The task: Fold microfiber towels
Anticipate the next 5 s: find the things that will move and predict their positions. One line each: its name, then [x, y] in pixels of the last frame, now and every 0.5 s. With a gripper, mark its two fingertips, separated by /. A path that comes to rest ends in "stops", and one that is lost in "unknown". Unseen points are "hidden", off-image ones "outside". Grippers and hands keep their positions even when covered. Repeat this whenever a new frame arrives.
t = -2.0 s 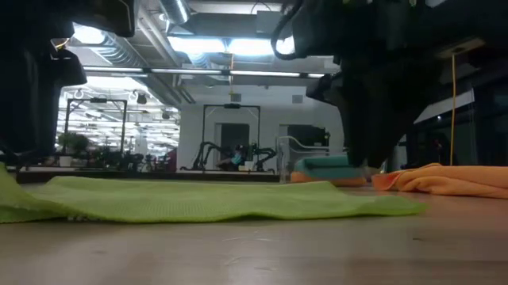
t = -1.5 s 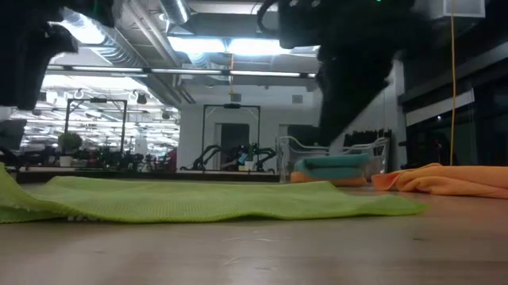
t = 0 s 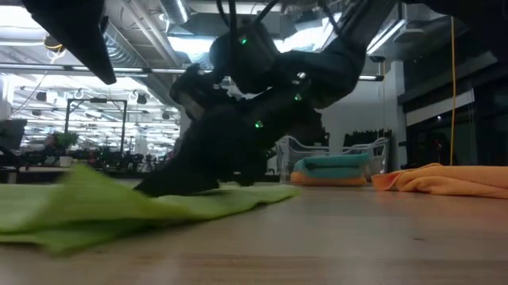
lime green towel: [123, 208] [138, 212] [147, 214] [147, 214] [147, 214] [147, 214] [148, 216] [159, 217] [171, 214] stops
robot's left gripper: [113, 83]/[112, 83] [114, 83]/[113, 82] [116, 81]/[115, 80] [118, 81]/[118, 79] [122, 81]/[122, 79] [132, 76]/[133, 74] [134, 75]/[136, 73] [142, 71]/[144, 69] [143, 40]/[139, 24] [147, 10]/outside [133, 76]/[70, 28]
robot's right gripper: [143, 236]/[144, 230] [166, 190]/[163, 196] [160, 179]/[169, 174] [288, 129]/[287, 123] [382, 162]/[371, 160] [243, 115]/[248, 124] [166, 161]/[180, 164] [136, 201]/[140, 200] [174, 100]/[170, 113] [312, 98]/[288, 108] [318, 110]/[292, 122]

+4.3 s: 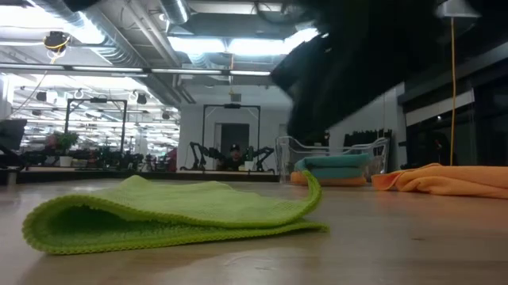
lime green towel: [171, 214] [171, 214] [171, 214] [171, 213] [173, 212] [176, 147] [178, 134] [163, 169] [152, 184] [146, 189] [140, 196]
robot's left gripper: outside [153, 35]/outside [116, 133]/[41, 114] [104, 240]/[21, 281] [96, 245]/[48, 271] [101, 171]/[100, 171] outside [101, 97]/[101, 97] [74, 155]/[74, 155] [67, 156]/[66, 157] [68, 147]/[51, 159]
robot's right gripper: [310, 126]/[287, 136] [316, 108]/[295, 117] [331, 161]/[284, 162] [321, 268]/[276, 236] [307, 279]/[286, 260] [302, 203]/[301, 203] outside [229, 113]/[229, 113] [202, 137]/[202, 137] [193, 131]/[195, 130] [192, 132]/[196, 131]

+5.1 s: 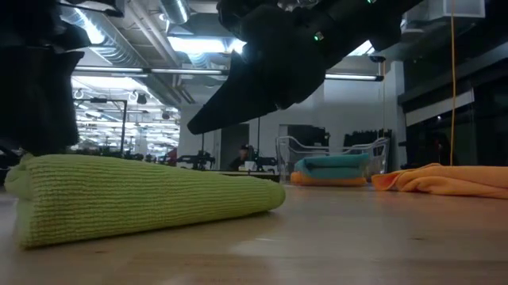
lime green towel: [139, 198] [139, 198] [136, 201] [134, 203] [133, 203] [123, 196] [123, 196] [129, 193] [145, 189] [287, 117] [312, 112]
robot's left gripper: [73, 144]/[55, 158] [81, 94]/[76, 106] [78, 69]/[76, 77] [72, 69]/[72, 76] [73, 73]/[74, 76] [86, 78]/[90, 80] [88, 78]/[90, 81] [87, 78]/[89, 80] [86, 78]/[87, 80] [76, 81]/[77, 83] [82, 80]/[83, 82]
robot's right gripper: [191, 131]/[196, 131] [126, 93]/[136, 107] outside/[12, 238] [87, 83]/[101, 99] [186, 167]/[174, 152] [190, 217]/[175, 175] [173, 250]/[157, 194] [173, 262]/[167, 239] [175, 226]/[175, 224] [280, 86]/[280, 86] [315, 59]/[315, 59]

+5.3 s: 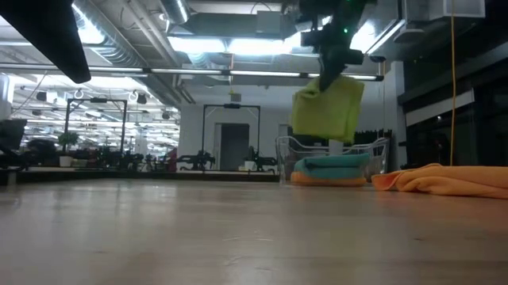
lime green towel: [327, 109] [332, 128] [335, 137] [325, 143] [324, 147] [322, 152] [325, 156] [329, 159] [333, 160] stops
robot's left gripper: [82, 80]/[84, 81] [96, 84]/[100, 86] [115, 90]/[125, 94] [121, 92]/[132, 96] [120, 92]/[131, 96] [118, 91]/[127, 95] [117, 91]/[127, 94] [120, 89]/[130, 93] [126, 87]/[137, 90] [126, 87]/[137, 90] [131, 85]/[142, 88]
robot's right gripper: [320, 90]/[320, 89] [323, 120]/[323, 119] [329, 121]/[329, 121] [319, 129]/[319, 129] [318, 128]/[316, 131] [325, 132]/[324, 135] [352, 164]/[350, 162] [335, 145]/[335, 148] [340, 146]/[339, 148] [365, 100]/[369, 106] [335, 157]/[341, 160]

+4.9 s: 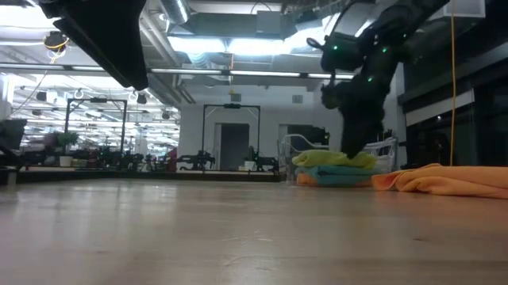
orange towel: [448, 180] [448, 180] [448, 180] [442, 182] [411, 186] [396, 188] [387, 188] stops
robot's left gripper: [131, 85]/[142, 88] [131, 85]/[142, 88] [131, 85]/[142, 88] [131, 85]/[143, 88] [134, 85]/[143, 89] [138, 86]/[149, 89] [245, 86]/[256, 81] [322, 153]/[312, 171] [319, 171]/[298, 190] [296, 199]/[270, 217] [296, 197]/[273, 215]
robot's right gripper: [345, 151]/[350, 156] [321, 167]/[330, 168] [356, 131]/[363, 136] [432, 158]/[436, 152] [390, 122]/[375, 148] [395, 115]/[378, 131] [422, 139]/[395, 144] [491, 148]/[452, 148] [503, 151]/[462, 150] outside/[478, 159] outside/[480, 172]

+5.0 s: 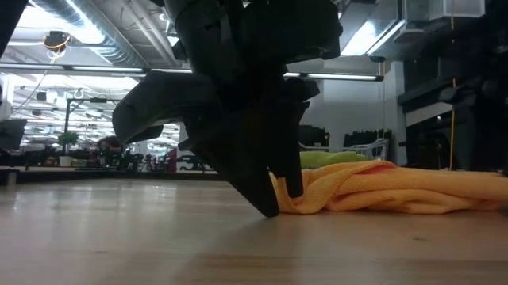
orange towel: [389, 188] [389, 188] [392, 187] [394, 187] [394, 171] [367, 130] [303, 58] [360, 43] [296, 78] [356, 97] [448, 111]
robot's left gripper: [296, 197]/[273, 215] [295, 197]/[274, 215] [294, 198]/[274, 215] [299, 192]/[282, 210] [284, 198]/[284, 199] outside outside outside outside outside outside
robot's right gripper: outside/[480, 172] outside/[481, 188] [501, 187]/[483, 180] [500, 186]/[499, 186] [502, 184]/[501, 184] [434, 34]/[434, 34] outside outside outside outside outside

